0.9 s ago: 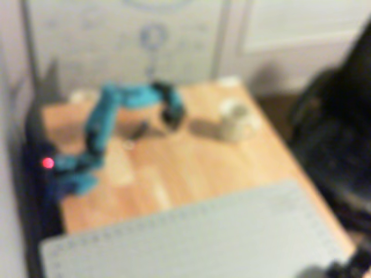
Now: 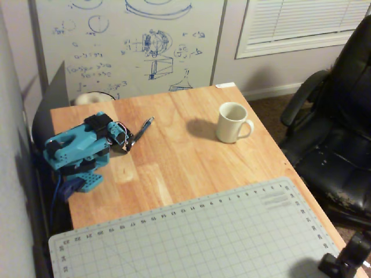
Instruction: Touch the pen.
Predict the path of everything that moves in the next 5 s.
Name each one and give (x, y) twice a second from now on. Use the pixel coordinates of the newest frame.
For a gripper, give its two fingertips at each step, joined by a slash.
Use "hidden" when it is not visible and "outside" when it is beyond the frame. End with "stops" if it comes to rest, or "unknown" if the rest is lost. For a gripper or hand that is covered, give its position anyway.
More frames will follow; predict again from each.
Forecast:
black robot gripper: (128, 152)/(126, 151) (127, 152)/(125, 151) (126, 152)/(124, 151) (132, 143)/(130, 142) (140, 134)/(138, 133) (141, 134)/(140, 133) (138, 139)/(136, 138) (139, 136)/(137, 134) (142, 132)/(141, 131) (141, 132)/(140, 131) (140, 136)/(138, 135)

